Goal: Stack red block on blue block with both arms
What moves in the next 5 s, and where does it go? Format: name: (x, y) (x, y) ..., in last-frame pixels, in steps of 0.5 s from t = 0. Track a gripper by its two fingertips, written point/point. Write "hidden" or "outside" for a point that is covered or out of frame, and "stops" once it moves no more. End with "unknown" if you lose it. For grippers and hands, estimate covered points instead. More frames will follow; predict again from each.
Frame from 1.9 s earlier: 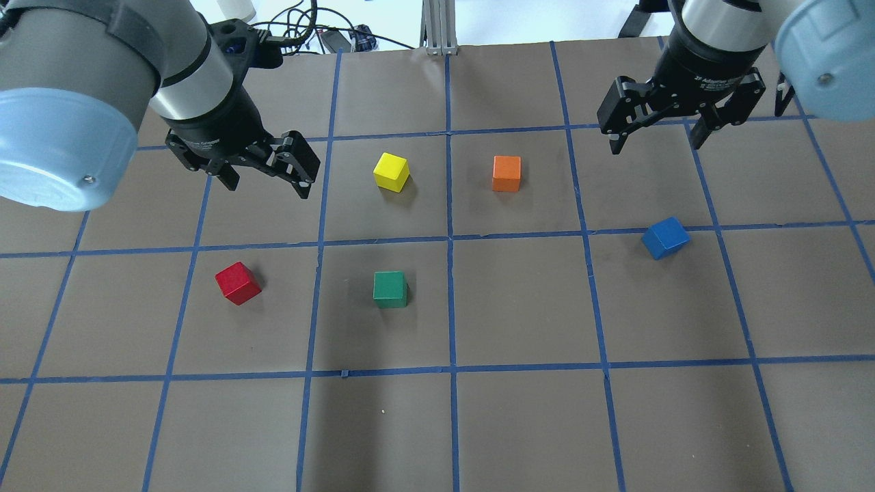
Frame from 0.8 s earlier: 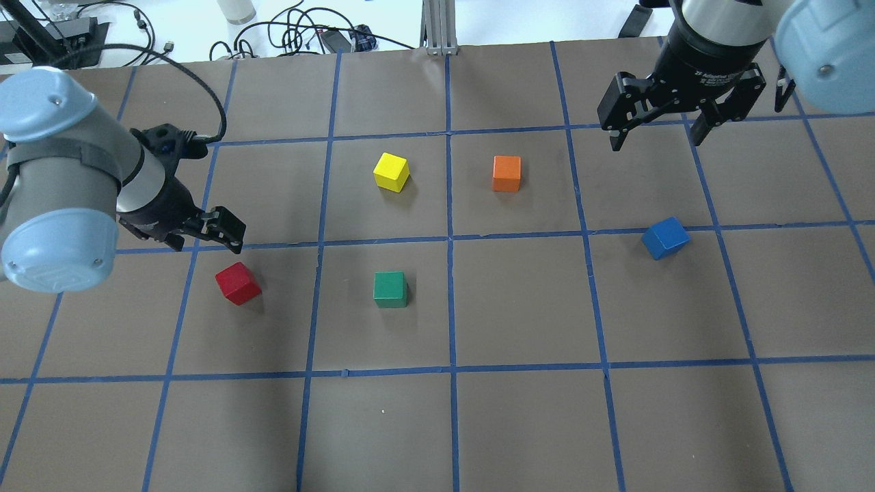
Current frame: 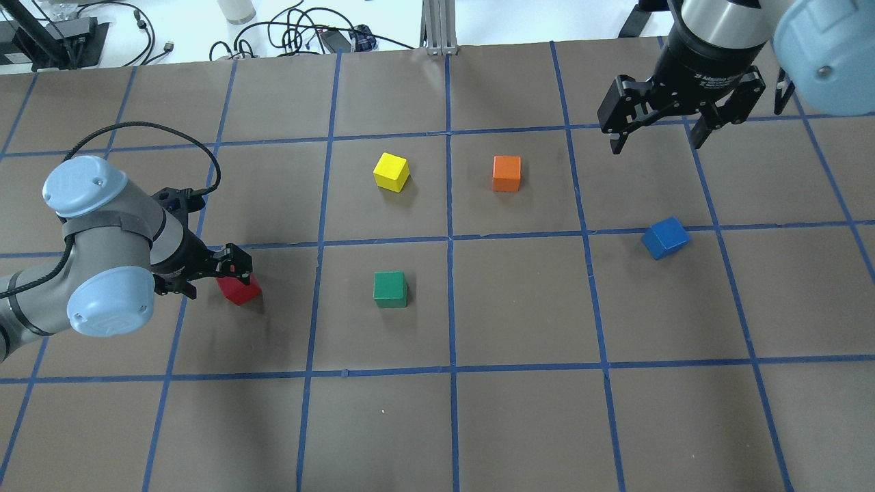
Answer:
red block: (238, 283) (237, 284) (236, 285) (234, 268) (284, 225) (414, 222) (459, 236) (481, 252) stops
robot's left gripper: (196, 293)/(245, 281) (207, 293)/(253, 278) (216, 290)/(252, 277) (218, 264)/(247, 259) (305, 210)/(335, 212) (411, 214)/(442, 215) (459, 237)/(488, 237) (467, 248)/(496, 250) (434, 220)/(486, 221) (326, 170)/(382, 167) (223, 150)/(284, 142)
robot's right gripper: (617, 148)/(690, 143) (617, 151)/(690, 147) (617, 156)/(690, 151) (617, 156)/(689, 152) (618, 156)/(690, 152) (617, 156)/(690, 151) (617, 156)/(690, 152) (617, 156)/(690, 152) (608, 165)/(679, 162) (517, 208)/(579, 209) (475, 225)/(531, 226)

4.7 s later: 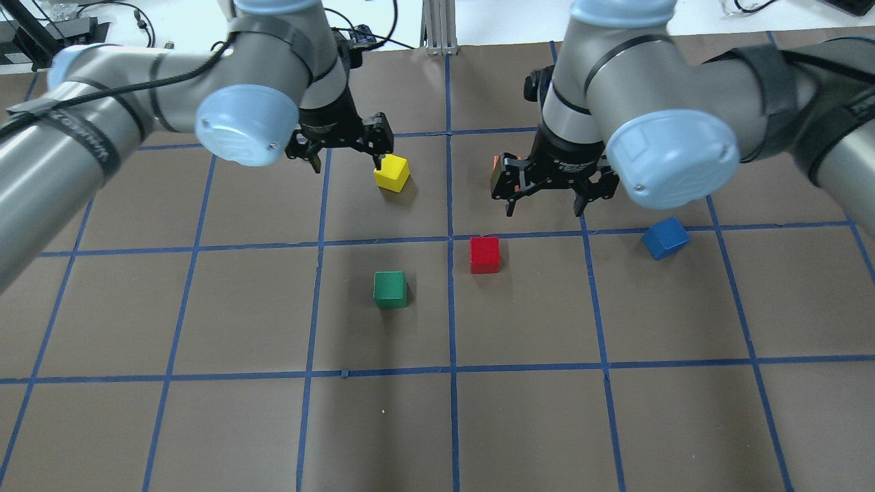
red block: (484, 254) (484, 254) (484, 254) (484, 254) (508, 241) (592, 216) (685, 212) (704, 220) (686, 221) (680, 221) (678, 223)
robot's left gripper: (290, 161)/(347, 157) (208, 149)/(271, 140) (196, 157)/(261, 148) stops
robot's right gripper: (497, 217)/(558, 217) (468, 231)/(523, 232) (460, 244)/(511, 247) (463, 253)/(505, 256) (488, 245)/(519, 244) (573, 214)/(605, 208) (682, 215)/(711, 204) (692, 228)/(720, 217) (675, 223)/(703, 215) (669, 223)/(696, 215) (667, 225)/(695, 217)

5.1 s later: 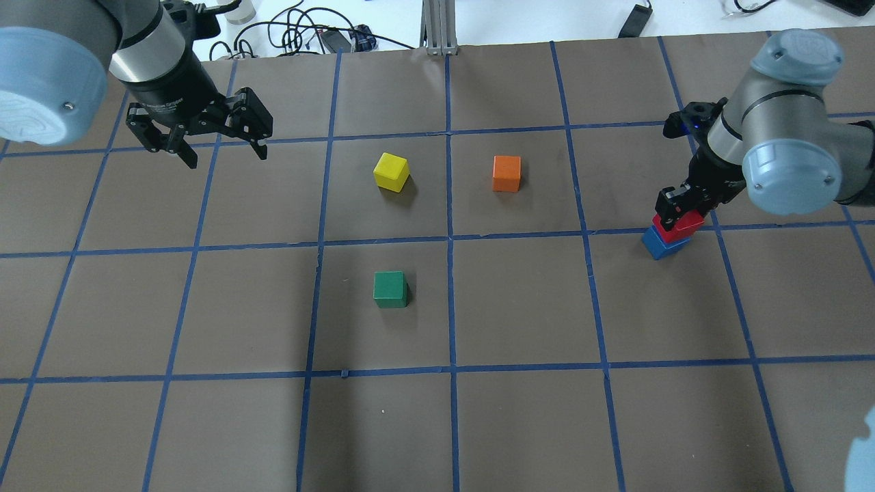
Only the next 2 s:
robot's right gripper: (667, 226)/(696, 217) (665, 223)/(712, 209) (685, 187)/(743, 173) (623, 153)/(691, 141) (604, 119)/(672, 109)

